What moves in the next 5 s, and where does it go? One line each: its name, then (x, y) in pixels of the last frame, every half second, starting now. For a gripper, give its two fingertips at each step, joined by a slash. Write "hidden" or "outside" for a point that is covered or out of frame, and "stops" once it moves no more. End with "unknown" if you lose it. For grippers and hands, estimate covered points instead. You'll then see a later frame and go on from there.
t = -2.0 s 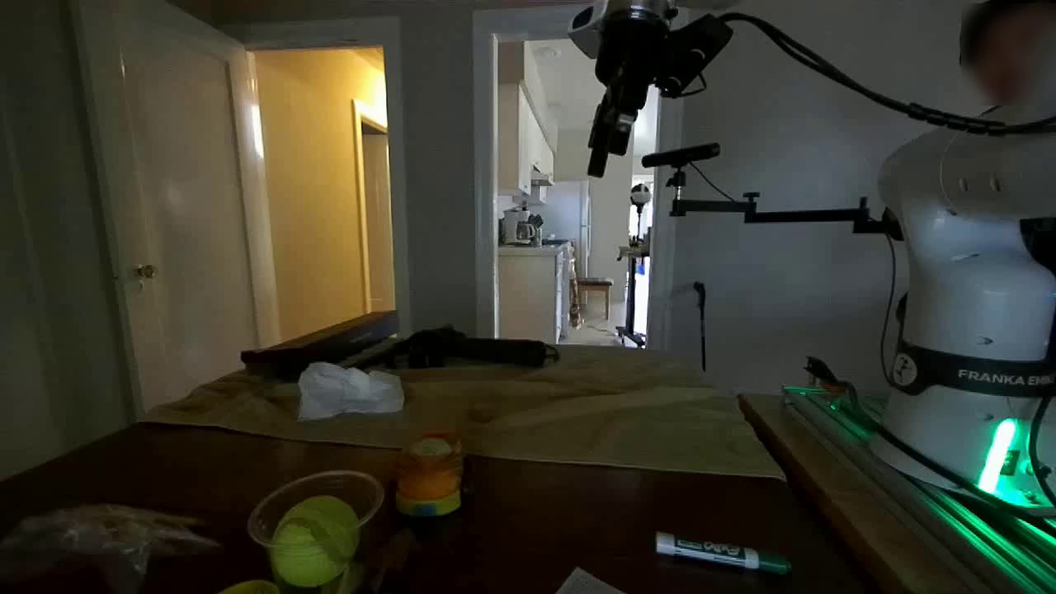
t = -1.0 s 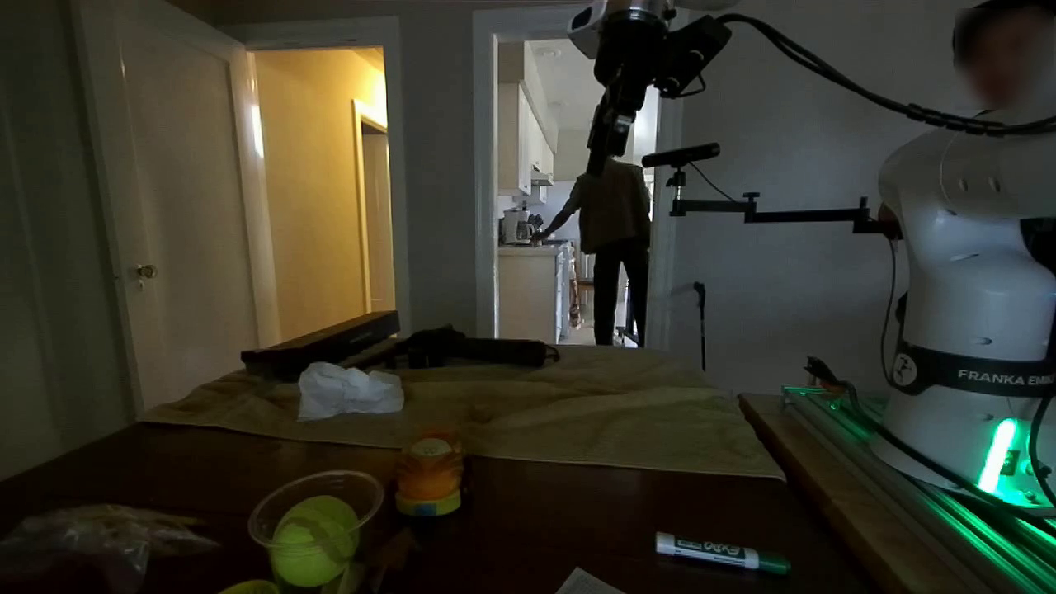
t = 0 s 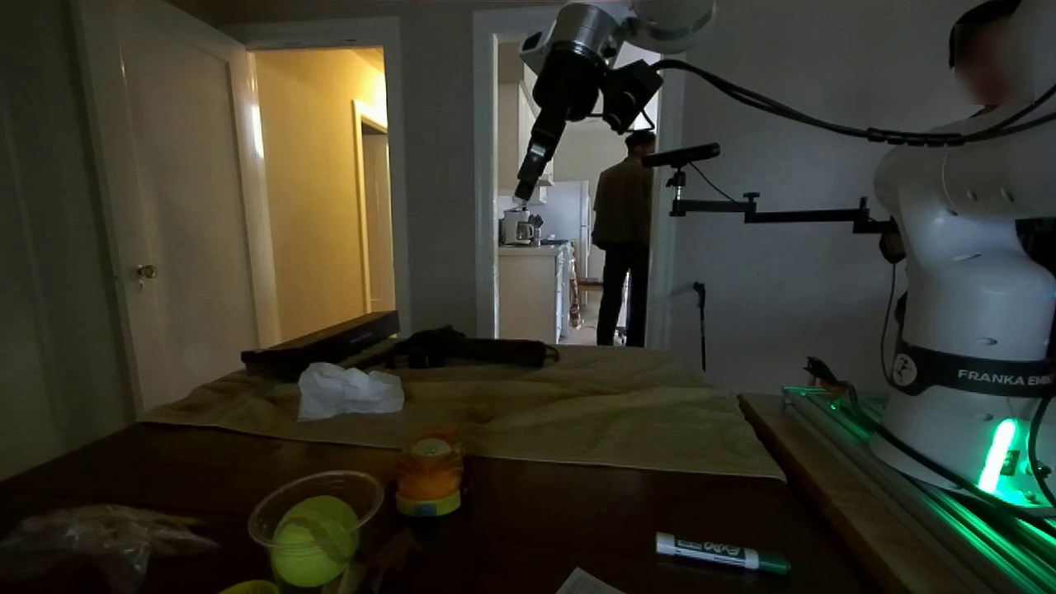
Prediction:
gripper: (522, 199)/(525, 184) (474, 217)/(477, 200) (426, 252)/(423, 241) (414, 261)/(410, 251) (413, 272)/(410, 263) (379, 309)/(371, 303) (335, 341)/(319, 338) (328, 377)/(310, 378) (321, 392)/(302, 396) (339, 392)/(326, 403) (344, 424)/(339, 450)

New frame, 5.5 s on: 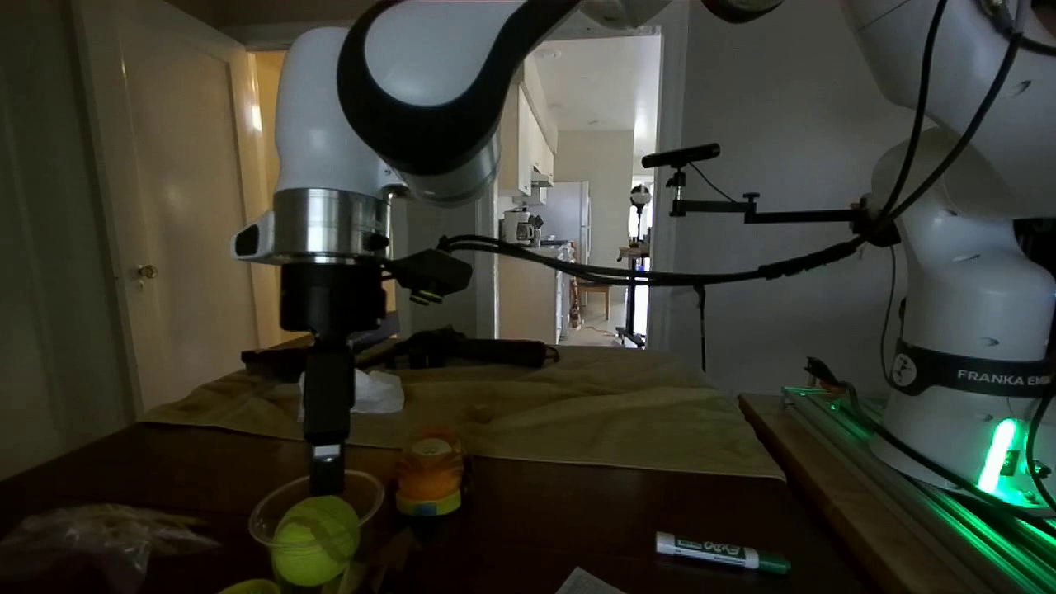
gripper: (332, 454)/(328, 489) (309, 467)/(302, 502) (281, 468)/(273, 502) (276, 496)/(270, 536) (290, 507)/(284, 548) (292, 503)/(282, 545) (285, 471)/(269, 511) (370, 465)/(364, 503) (406, 442)/(401, 473) (386, 423)/(380, 450) (358, 435)/(351, 463)

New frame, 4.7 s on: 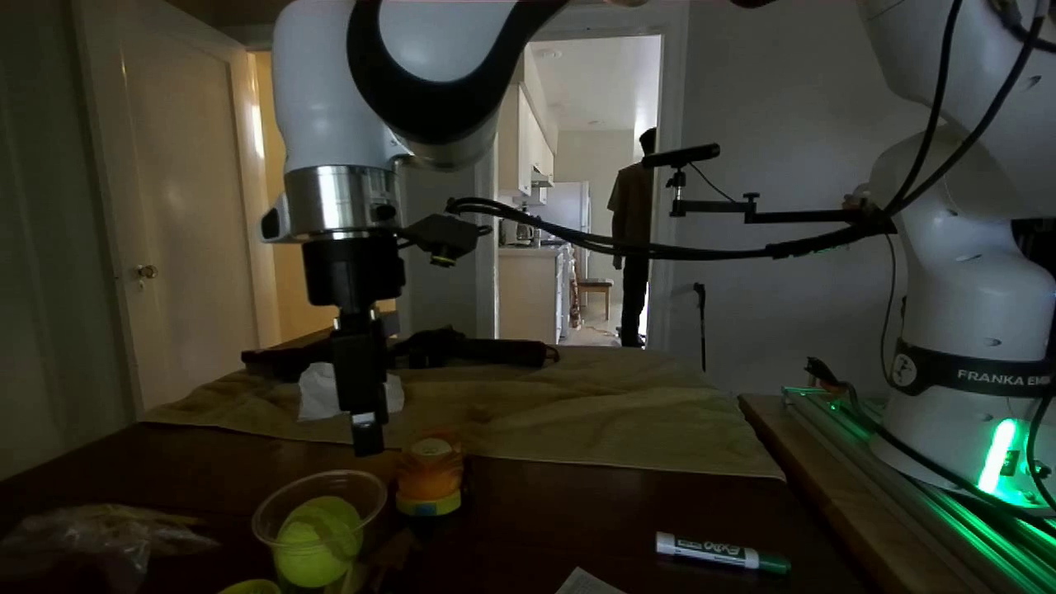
yellow-green tennis ball: (318, 543) (318, 543) (318, 543) (318, 543) (318, 543) (318, 543) (321, 543) (327, 543) (326, 544) (315, 547) (302, 521)
gripper: (378, 422)/(371, 450) (345, 444)/(338, 474) (308, 461)/(300, 496) (294, 482)/(286, 520) (302, 498)/(296, 537) (302, 493)/(295, 531) (307, 477)/(299, 510) (327, 491)/(322, 526) (341, 498)/(337, 533) (330, 509)/(325, 540) (311, 489)/(305, 520)

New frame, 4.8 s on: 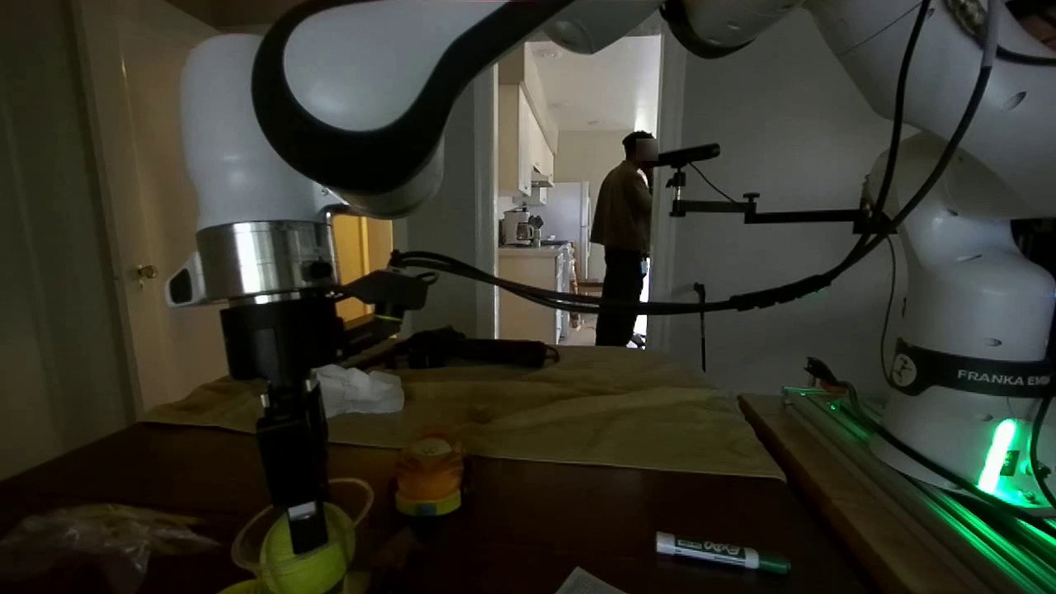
yellow-green tennis ball: (309, 549) (292, 479) (333, 453) (388, 438) (449, 424) (495, 391) (493, 364) (460, 374) (427, 384) (410, 397) (414, 412)
gripper: (319, 510)/(314, 543) (305, 442)/(299, 466) (312, 395)/(299, 414) (374, 390)/(359, 409) (462, 399)/(445, 420) (508, 367)/(492, 382) (512, 342)/(493, 352) (477, 347)/(458, 357) (437, 366)/(419, 377) (417, 379)/(398, 391) (427, 395)/(410, 409)

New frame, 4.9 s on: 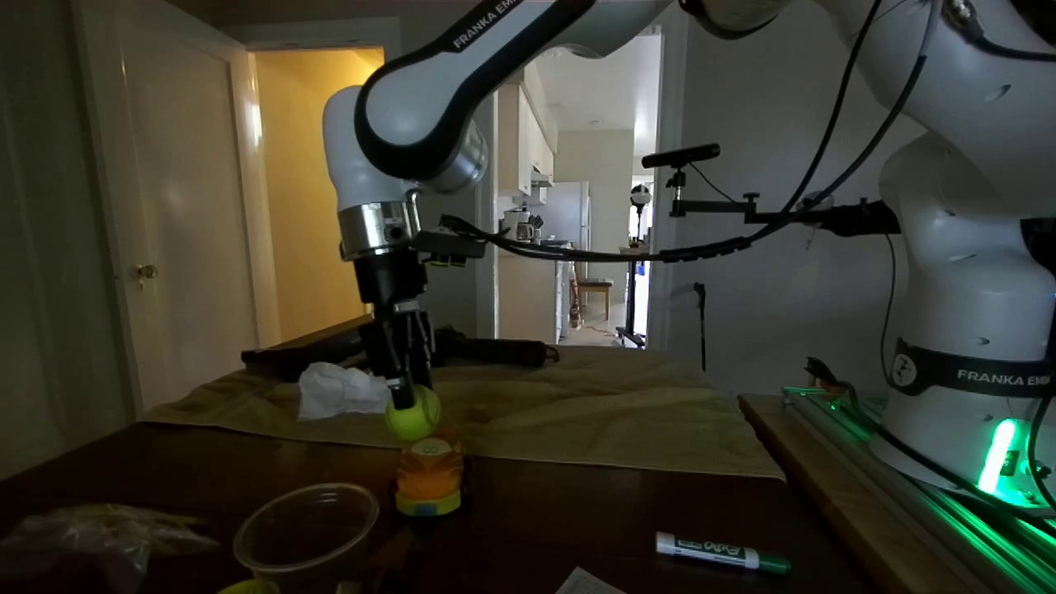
yellow-green tennis ball: (412, 412) (422, 408) (432, 403) (444, 401) (453, 400) (448, 397) (438, 400) (428, 407) (418, 415) stops
gripper: (425, 393)/(407, 407) (439, 401)/(423, 416) (444, 384)/(428, 397) (455, 383)/(439, 396) (465, 384)/(450, 396) (460, 379)/(444, 391) (450, 384)/(434, 396) (437, 395)/(420, 408) (427, 399)/(409, 412) stops

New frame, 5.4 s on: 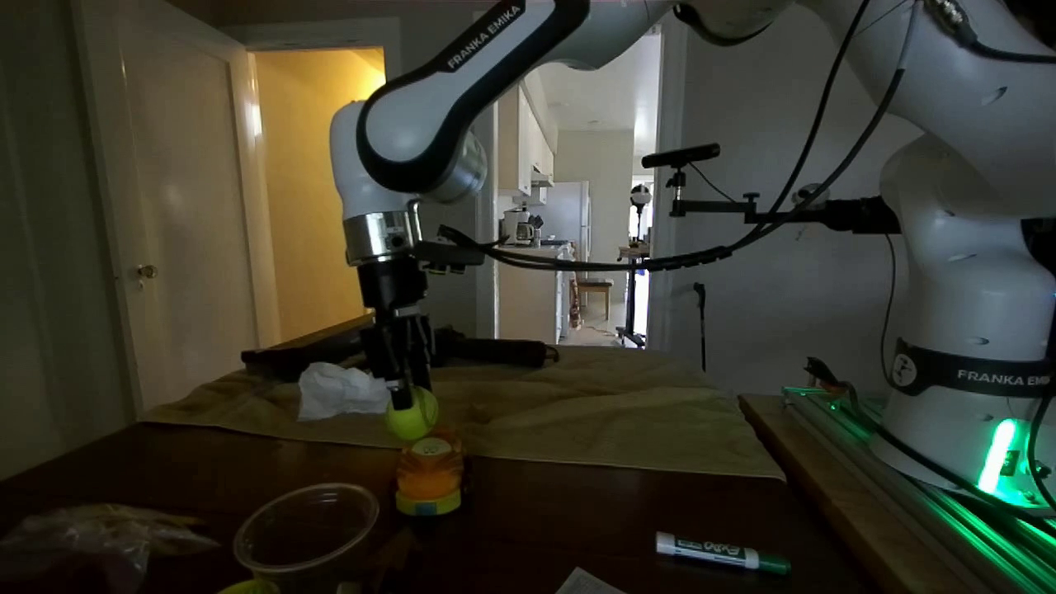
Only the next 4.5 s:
yellow-green tennis ball: (411, 412) (428, 410) (445, 408) (447, 410) (446, 413) (443, 415) (435, 412) (414, 417) (320, 431) (227, 444)
gripper: (424, 394)/(406, 408) (438, 389)/(421, 402) (456, 390)/(440, 403) (454, 386)/(437, 399) (453, 393)/(437, 406) (454, 397)/(438, 411) (445, 393)/(428, 407) (444, 397)/(426, 411) (445, 386)/(417, 408) (422, 337)/(389, 351)

